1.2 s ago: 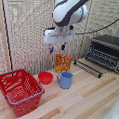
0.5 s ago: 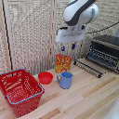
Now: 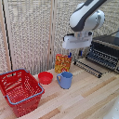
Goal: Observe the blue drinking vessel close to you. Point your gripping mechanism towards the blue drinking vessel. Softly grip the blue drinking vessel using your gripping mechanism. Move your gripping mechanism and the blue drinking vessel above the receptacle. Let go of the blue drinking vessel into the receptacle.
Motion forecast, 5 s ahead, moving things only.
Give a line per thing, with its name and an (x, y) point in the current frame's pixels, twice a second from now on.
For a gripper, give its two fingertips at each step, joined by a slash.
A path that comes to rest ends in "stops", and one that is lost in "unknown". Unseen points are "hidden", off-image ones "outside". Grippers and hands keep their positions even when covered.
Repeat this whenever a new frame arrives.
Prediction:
blue mug: (65, 80) (65, 80) (67, 80) (68, 81) (69, 81) (64, 71) (60, 60) (53, 49) (41, 40) (28, 48) (16, 67)
gripper: (80, 54)/(71, 56) (82, 66)/(73, 68) (81, 74)/(72, 76) (80, 77)/(74, 79) (77, 78)/(76, 78) (77, 71)/(76, 71) (72, 58)/(71, 58) (60, 48)/(59, 48) (48, 38)/(48, 38) (35, 44)/(35, 44) (22, 66)/(21, 66)

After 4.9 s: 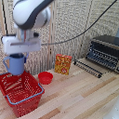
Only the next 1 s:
blue mug: (16, 64) (18, 78) (19, 90)
gripper: (24, 61)/(23, 61) (25, 81)/(24, 81) (25, 86)/(25, 87)

